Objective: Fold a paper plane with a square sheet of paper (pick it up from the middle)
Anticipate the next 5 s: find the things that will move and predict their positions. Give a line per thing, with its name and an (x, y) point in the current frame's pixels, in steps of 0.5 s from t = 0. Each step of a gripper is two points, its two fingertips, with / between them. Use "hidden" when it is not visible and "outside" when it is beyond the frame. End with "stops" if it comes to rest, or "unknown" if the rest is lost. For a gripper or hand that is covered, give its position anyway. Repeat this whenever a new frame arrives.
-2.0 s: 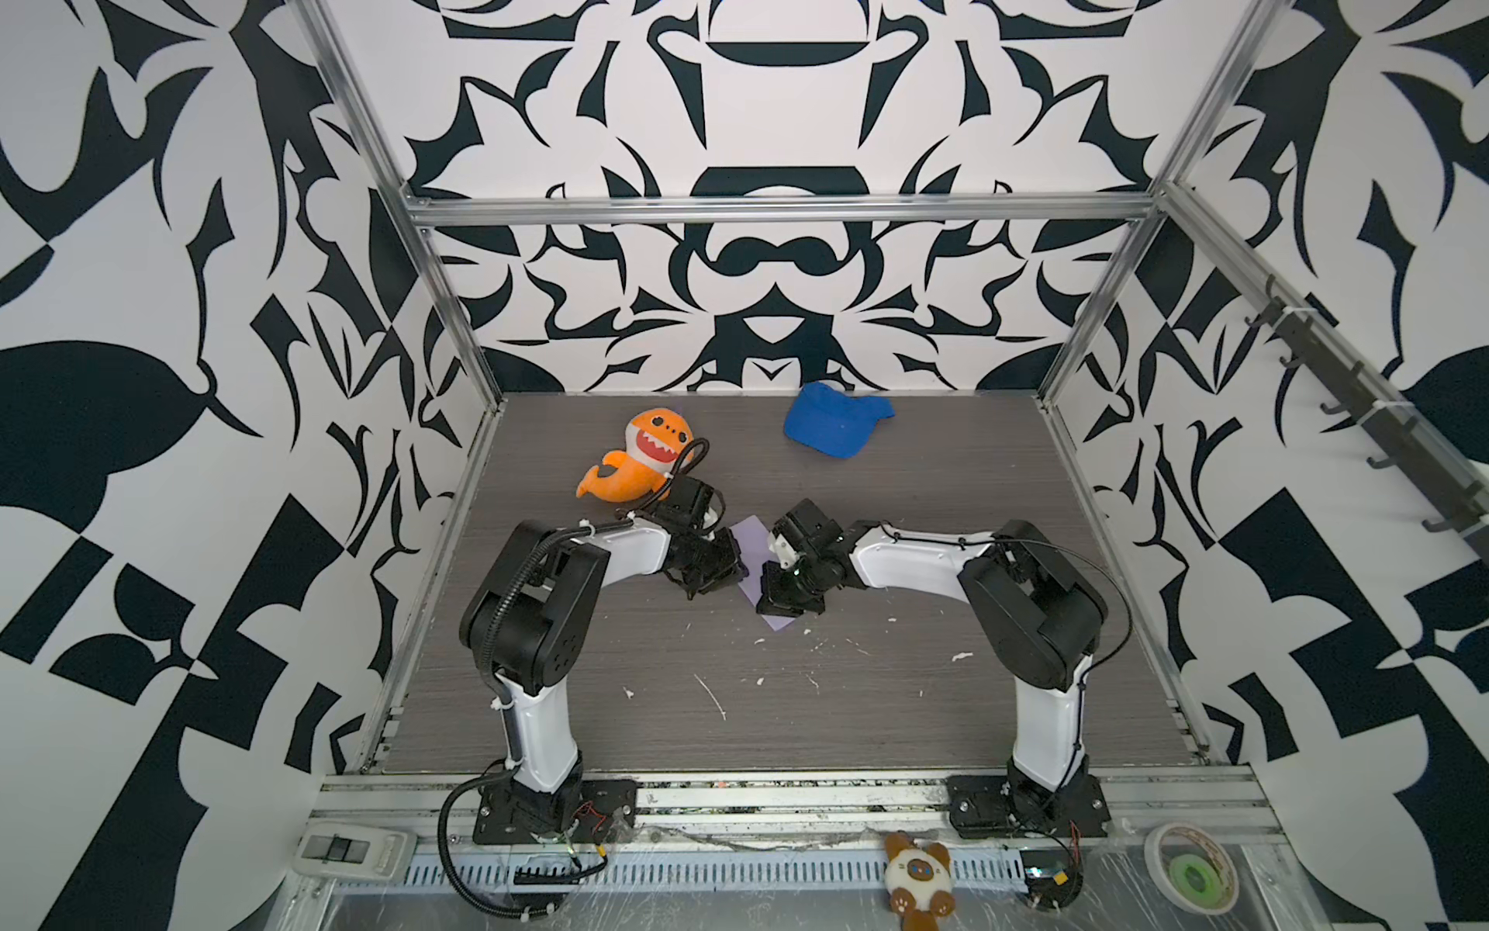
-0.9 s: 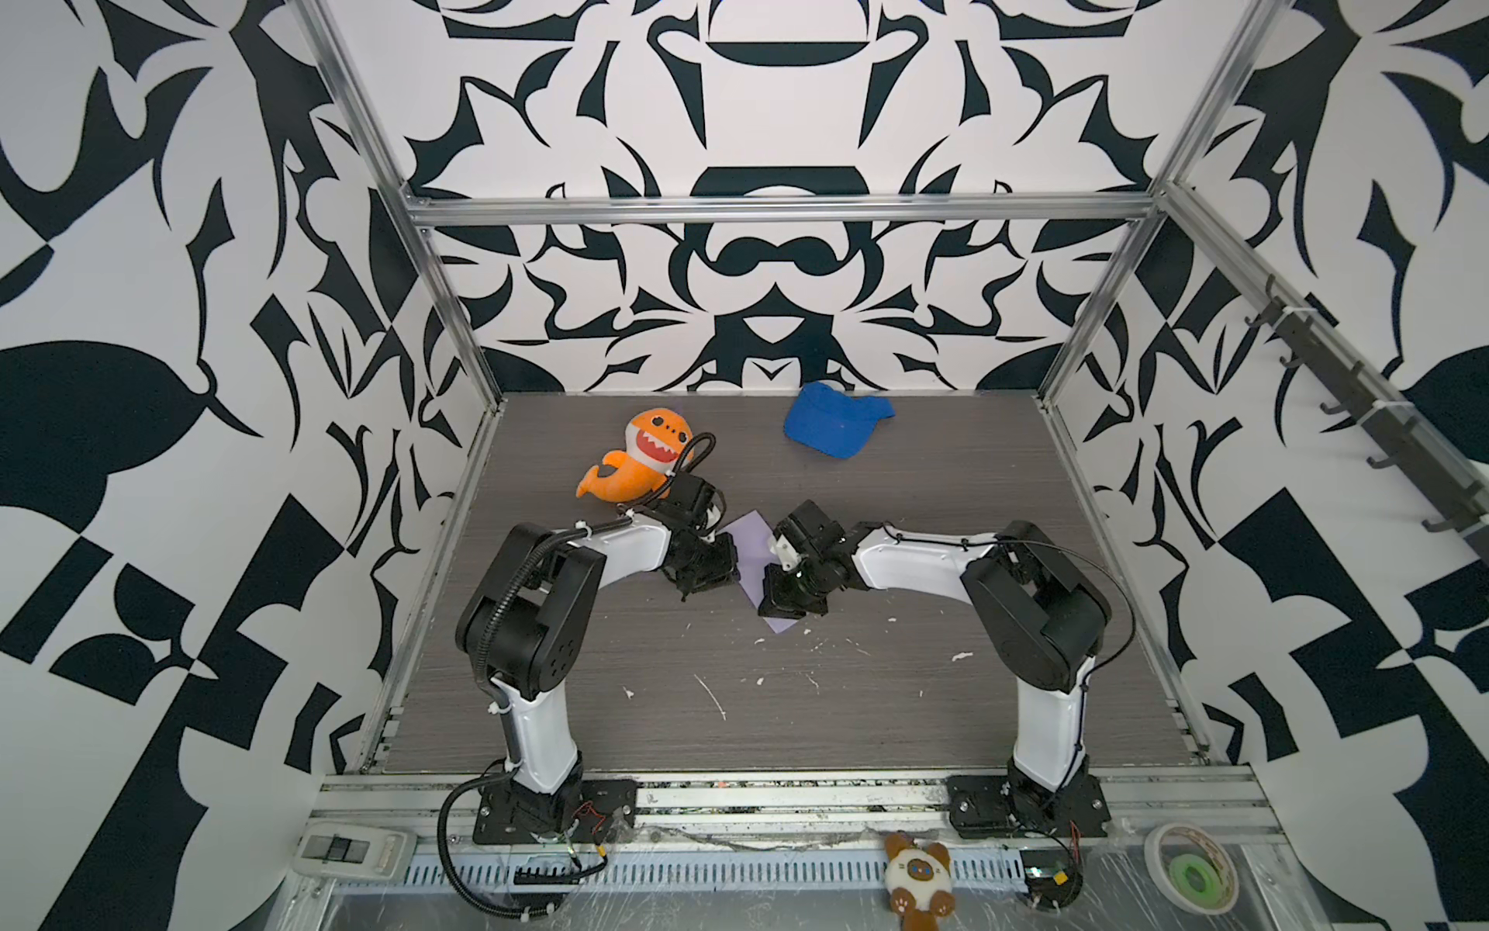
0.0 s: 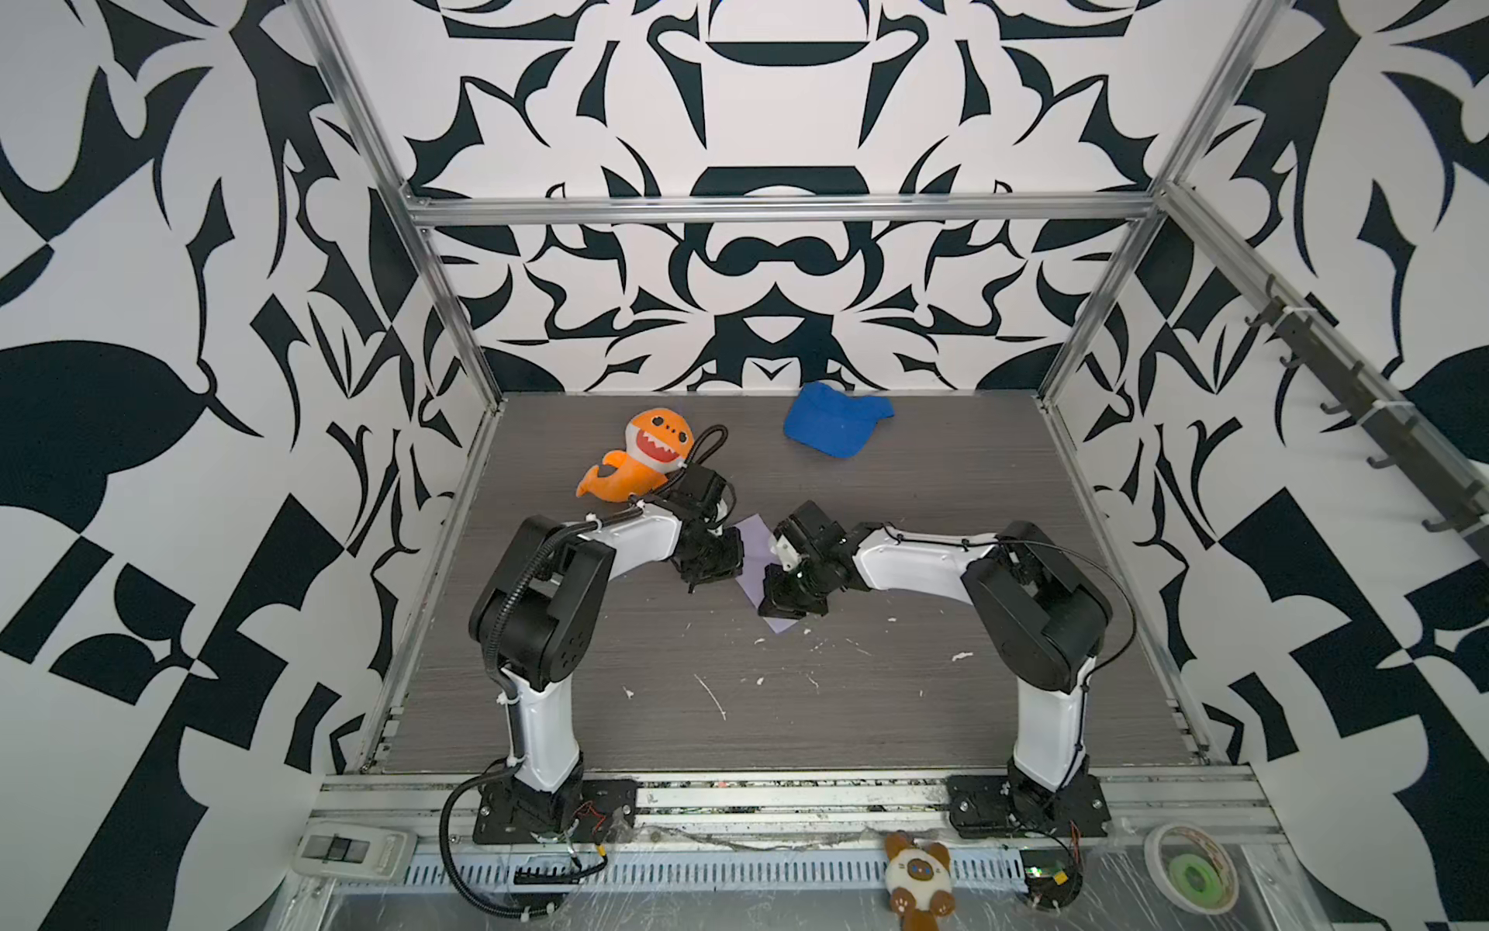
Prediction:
robot's left gripper: (736, 572)/(741, 571) (725, 558)/(730, 557) (702, 536)/(707, 534) (707, 543)/(723, 536) (735, 573)/(750, 563) (742, 557)/(757, 549) (739, 547)/(756, 538) (750, 560)/(759, 553) stops
robot's right gripper: (762, 615)/(762, 615) (763, 615)/(763, 615) (765, 615)/(765, 615) (756, 603)/(760, 604) (807, 576)/(823, 581) (815, 597)/(828, 600) (817, 596)/(834, 601) (813, 592)/(827, 600) (803, 604)/(815, 610) stops

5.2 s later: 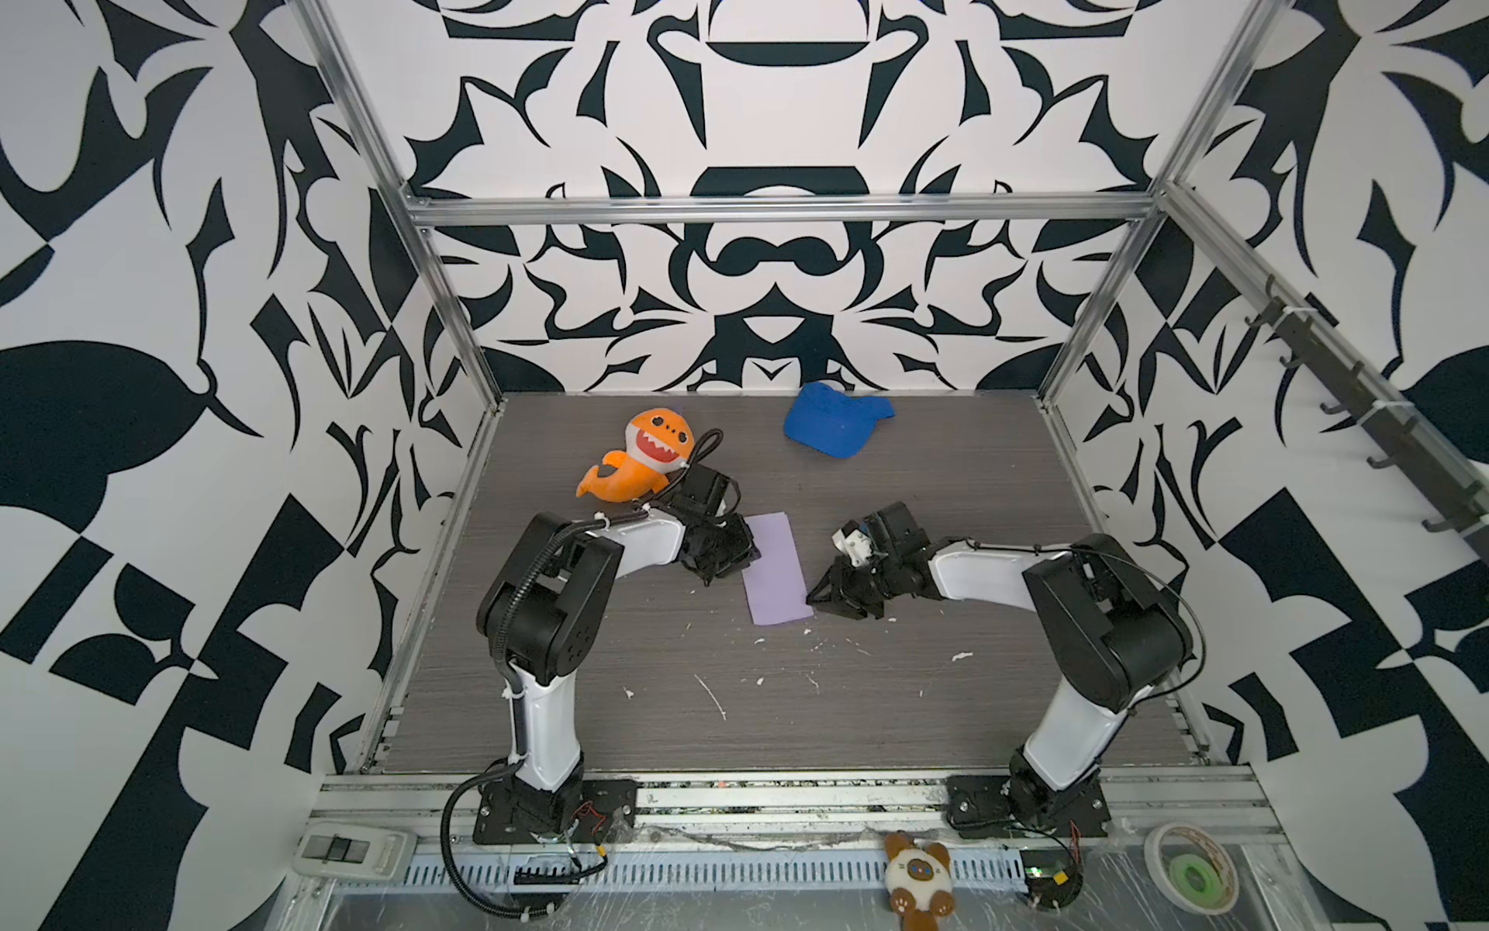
robot's left gripper: (750, 563)/(761, 556) (762, 584)/(770, 578) (757, 604)/(762, 600) stops

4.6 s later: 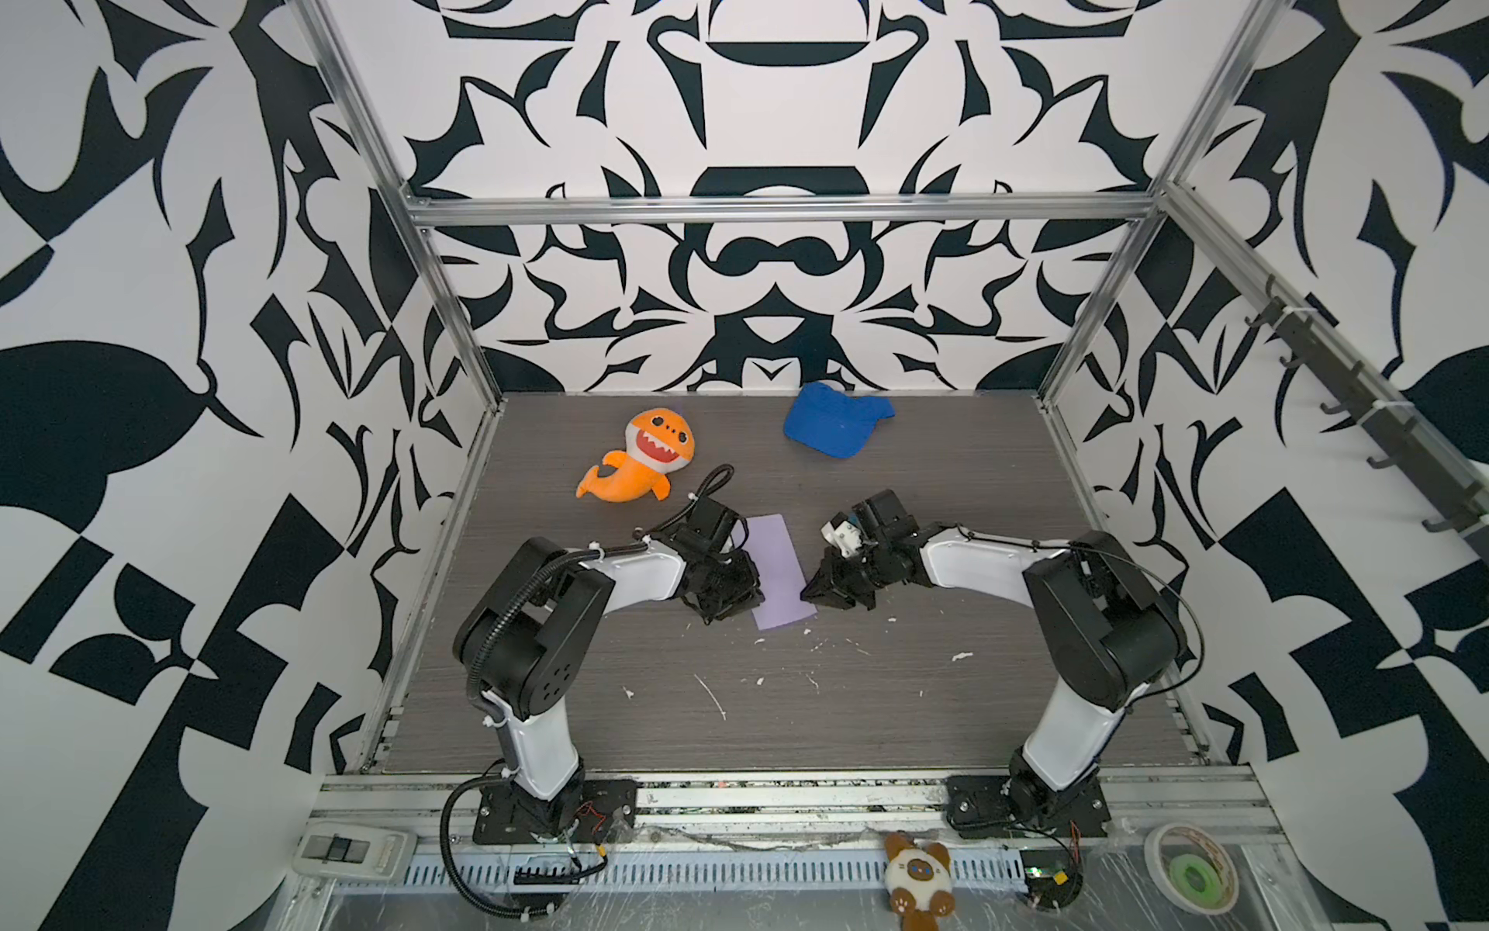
robot's left gripper: (759, 603)/(764, 599) (759, 600)/(766, 596) (758, 567)/(766, 562) (748, 580)/(754, 577) stops
robot's right gripper: (801, 597)/(803, 598) (797, 590)/(797, 590) (808, 606)/(808, 606) (806, 603)/(806, 603) (772, 591)/(773, 591) (762, 590)/(762, 590) stops

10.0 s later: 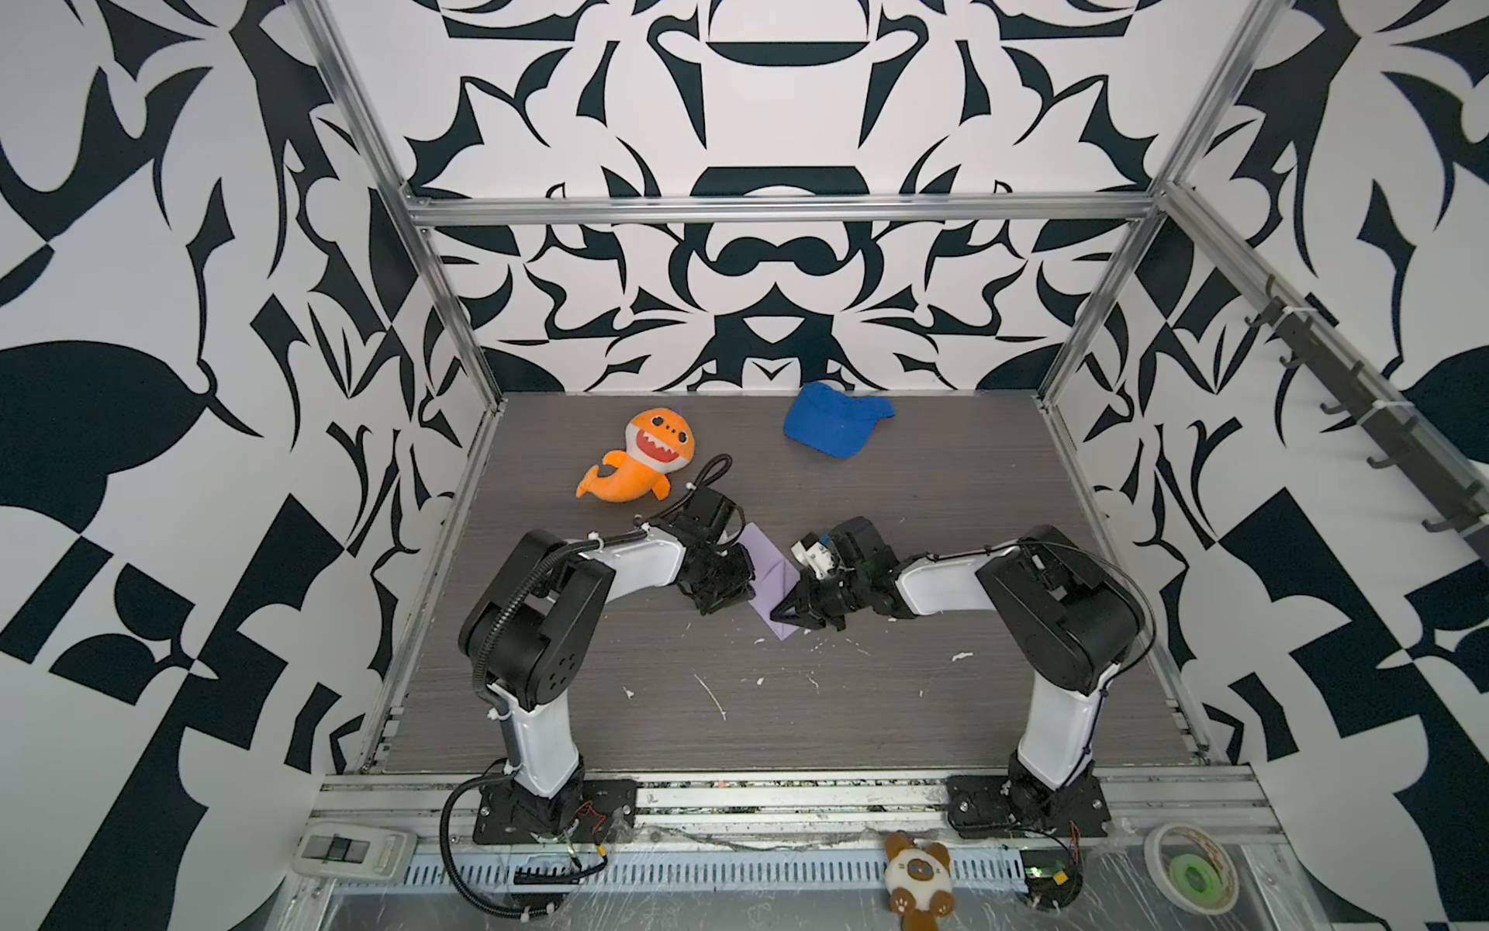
robot's left gripper: (753, 596)/(753, 595) (751, 595)/(752, 594) (751, 595)/(752, 594) (751, 595)/(752, 595) (751, 595)/(752, 594) (752, 582)/(755, 581) (777, 614)/(779, 612) stops
robot's right gripper: (771, 617)/(771, 617) (774, 626)/(774, 626) (780, 613)/(780, 613) (768, 587)/(768, 587) (779, 594)/(779, 594) (781, 594)/(781, 594) (782, 591)/(782, 591) (782, 589)/(782, 589) (779, 602)/(779, 602) (791, 587)/(791, 587) (799, 564)/(799, 564)

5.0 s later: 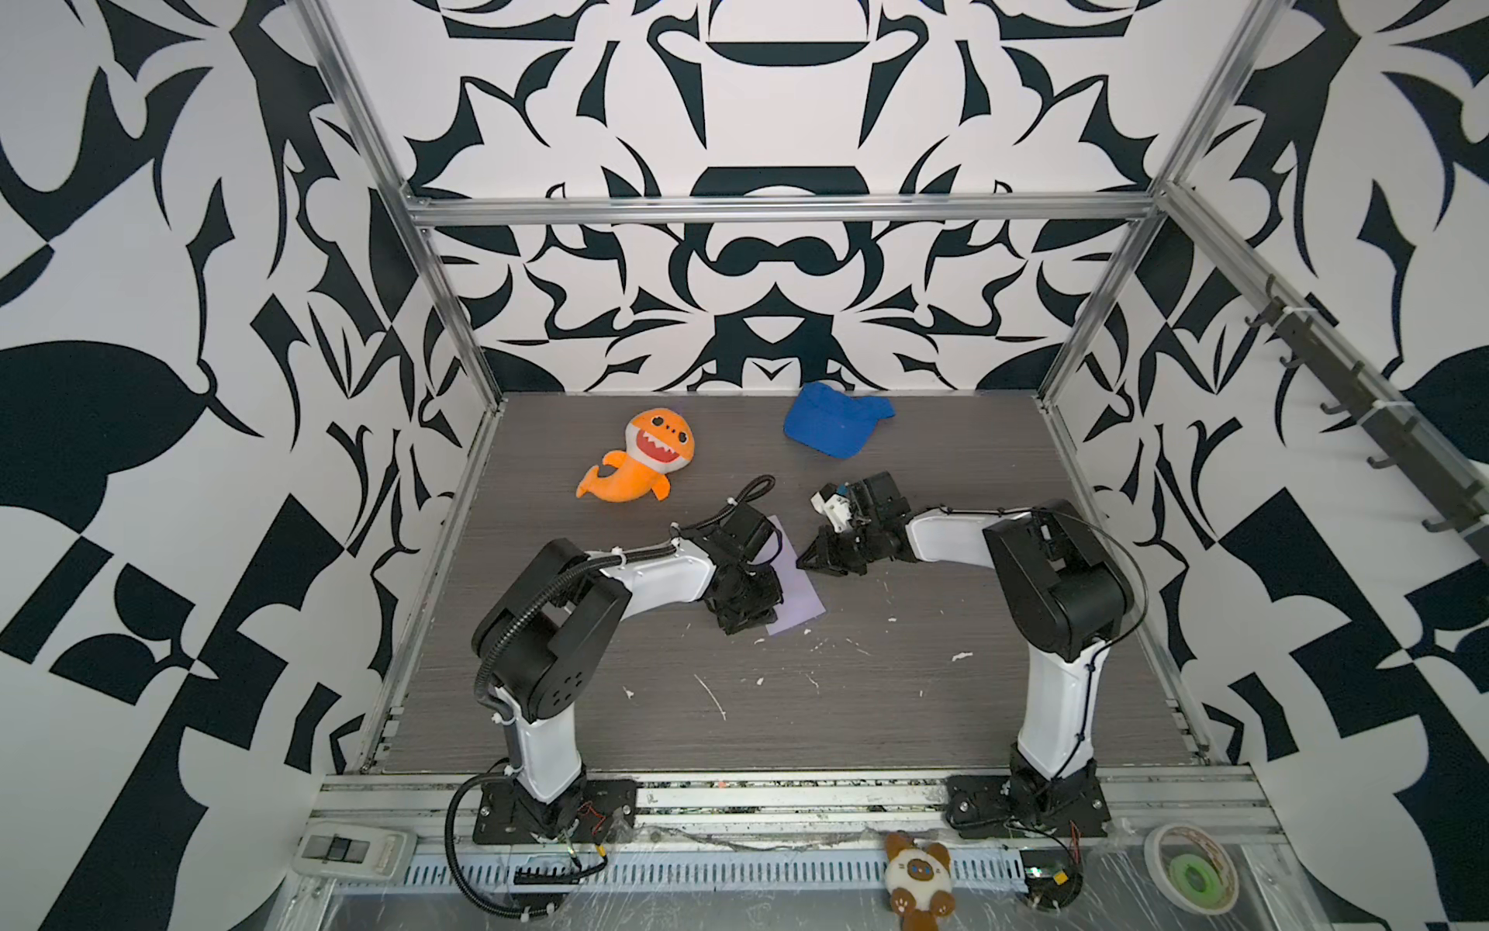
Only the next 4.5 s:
robot's left gripper: (774, 620)/(774, 619) (772, 618)/(773, 618) (772, 618)/(773, 618) (786, 593)/(787, 592) (778, 605)/(778, 605) (769, 617)/(770, 617) (770, 611)/(772, 611) (767, 619)/(769, 618) (756, 627)/(759, 626) (763, 575)/(767, 573)

